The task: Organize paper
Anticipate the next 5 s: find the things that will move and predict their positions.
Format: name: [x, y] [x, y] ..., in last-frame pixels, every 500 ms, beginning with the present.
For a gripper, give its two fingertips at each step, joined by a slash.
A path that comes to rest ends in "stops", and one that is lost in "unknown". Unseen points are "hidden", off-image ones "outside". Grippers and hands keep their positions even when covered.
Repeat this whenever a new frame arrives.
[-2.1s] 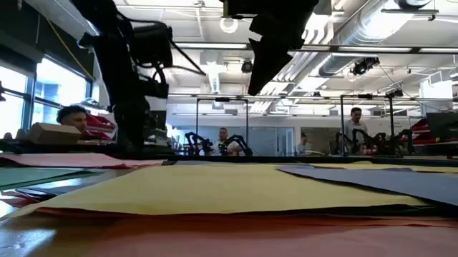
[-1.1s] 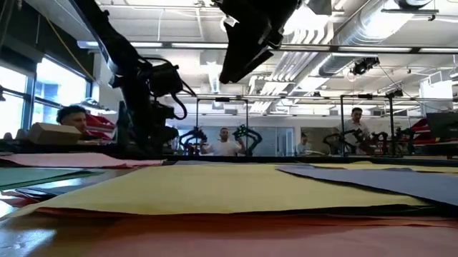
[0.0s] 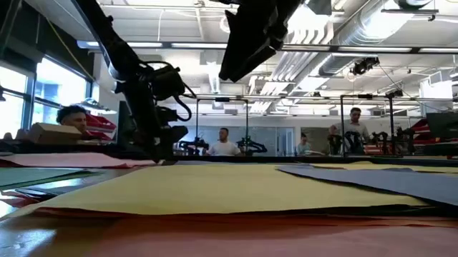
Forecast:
pink paper sheet: [74, 159] [71, 159] [76, 160] [87, 163] stops
left gripper: [157, 163]/[160, 161] [142, 162]/[145, 160] [137, 160]/[140, 158] [147, 157]/[150, 154] [152, 154]/[155, 152] [157, 152]/[160, 149] [158, 157]/[161, 155] [157, 164]/[160, 162] [158, 164]/[161, 162] [163, 152]/[166, 150] [155, 131]/[159, 128]
right gripper: [222, 79]/[233, 81] [222, 80]/[234, 82] [223, 81]/[234, 82] [223, 81]/[234, 82] [225, 80]/[237, 81] [227, 79]/[239, 80] [225, 74]/[237, 76] [225, 69]/[237, 72] [234, 71]/[245, 73] [236, 71]/[247, 73] [222, 78]/[234, 80]

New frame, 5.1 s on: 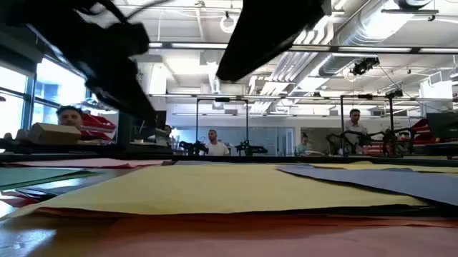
yellow paper sheet: [216, 188] [217, 186] [216, 184] [210, 185] [203, 186] [212, 184] [218, 120] [240, 99] [211, 91] [190, 101] [282, 113]
blue paper sheet: [392, 181] [392, 181] [392, 181] [391, 181] [391, 181] [391, 181] [401, 173] [401, 156] [392, 182] stops
left gripper: [153, 127]/[157, 124] [89, 142]/[95, 139] [41, 153]/[50, 150] [62, 149]/[69, 145] [83, 145]/[89, 140] [52, 188]/[70, 171] [131, 69]/[134, 61] [143, 34]/[146, 27] [122, 21]/[126, 15] outside outside
right gripper: [219, 79]/[230, 81] [212, 137]/[220, 137] [203, 182]/[210, 180] [190, 180]/[204, 175] [177, 178]/[197, 171] [177, 178]/[197, 171] [198, 40]/[203, 37] [180, 86]/[197, 77] [157, 71]/[163, 67] [189, 96]/[195, 91] [273, 96]/[278, 94]

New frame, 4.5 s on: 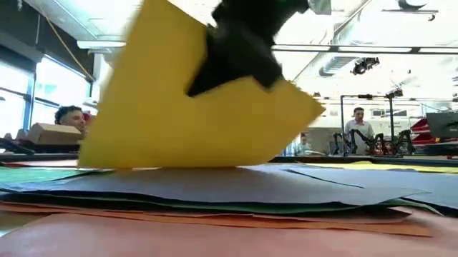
yellow paper sheet: [190, 101] [282, 113] [350, 143] [379, 148] [376, 148] [378, 149] [379, 150] [379, 151] [379, 152] [378, 156] [374, 164]
blue paper sheet: [218, 186] [218, 186] [206, 181] [215, 181] stops
right gripper: [189, 96]/[195, 91] [273, 96]/[278, 94] [338, 139]/[343, 137] [355, 144]/[360, 143] [351, 141]/[356, 140] [352, 141]/[357, 140] [353, 141]/[358, 140] [354, 143]/[359, 142] [355, 144]/[360, 143] [354, 141]/[368, 143] [351, 132]/[386, 140]

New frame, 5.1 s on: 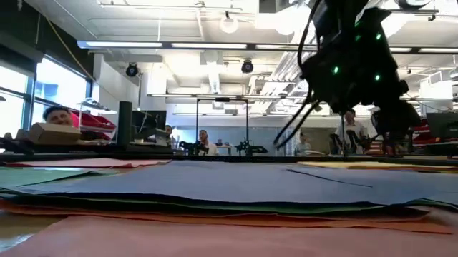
blue paper sheet: [392, 182] [392, 182] [391, 182] [390, 181] [388, 180] [384, 177] [388, 159] [397, 130] [406, 102] [367, 90] [301, 87]
blue paper sheet: [218, 183] [218, 183] [219, 183] [221, 184] [222, 185] [222, 184] [223, 185] [224, 186] [225, 188] [210, 193] [204, 196]
left gripper: outside outside outside outside [176, 188]/[188, 176] [177, 188]/[189, 175] [175, 189]/[188, 176] [172, 190]/[186, 177] [168, 191]/[185, 178] [141, 182]/[163, 170] [125, 134]/[153, 130]
right gripper: [351, 130]/[390, 139] [352, 129]/[372, 141] [348, 129]/[370, 143] [343, 130]/[372, 145] [353, 136]/[384, 153] [423, 164]/[437, 180] [435, 147]/[442, 159] [408, 100]/[415, 104] [382, 54]/[388, 49] [298, 33]/[303, 27] [204, 13]/[209, 8]

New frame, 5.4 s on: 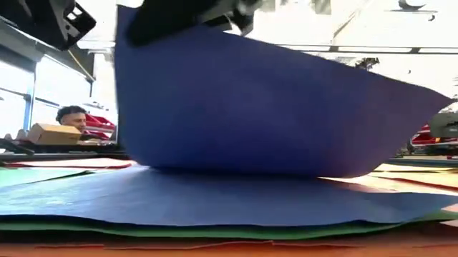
blue paper sheet: [261, 106] [213, 117] [190, 121] [215, 107] [136, 150] [181, 138] [213, 104] [215, 121] [226, 148] [240, 174] [255, 200]
left gripper: outside [47, 107]/[64, 104] [39, 128]/[61, 125] [63, 123]/[82, 121] outside [50, 143]/[76, 138] [78, 167]/[90, 161] [81, 175]/[92, 169] [59, 173]/[68, 167] [32, 169]/[39, 163] [5, 165]/[9, 159]
right gripper: [131, 42]/[136, 36] [65, 74]/[71, 68] [33, 77]/[39, 71] [97, 12]/[103, 6] [0, 75]/[0, 69] [118, 67]/[124, 64] outside [56, 59]/[63, 54] outside outside outside

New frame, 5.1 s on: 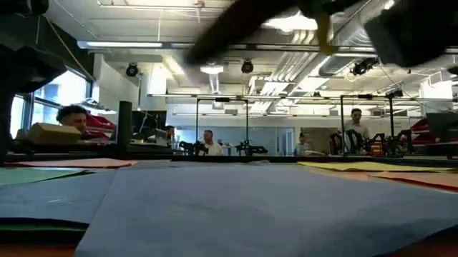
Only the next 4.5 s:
blue paper sheet: [258, 206] [221, 200] [209, 193] [217, 176] [222, 164] [215, 196] [214, 196] [210, 197] [209, 193] [213, 206]
blue paper sheet: [204, 196] [204, 196] [204, 196] [208, 198] [214, 199] [211, 198] [211, 199] [211, 199] [212, 199] [213, 206]
left gripper: [0, 164]/[4, 158] [11, 162]/[15, 156] [11, 174]/[14, 168] [27, 188]/[34, 184] [30, 183]/[37, 178] [35, 173]/[41, 169] [31, 170]/[38, 167] [29, 184]/[37, 181] stops
right gripper: outside outside [384, 164]/[395, 164] [420, 187]/[438, 191] [397, 180]/[417, 186] [411, 199]/[429, 206] outside [411, 173]/[437, 179] [414, 165]/[441, 176] [381, 182]/[392, 186]

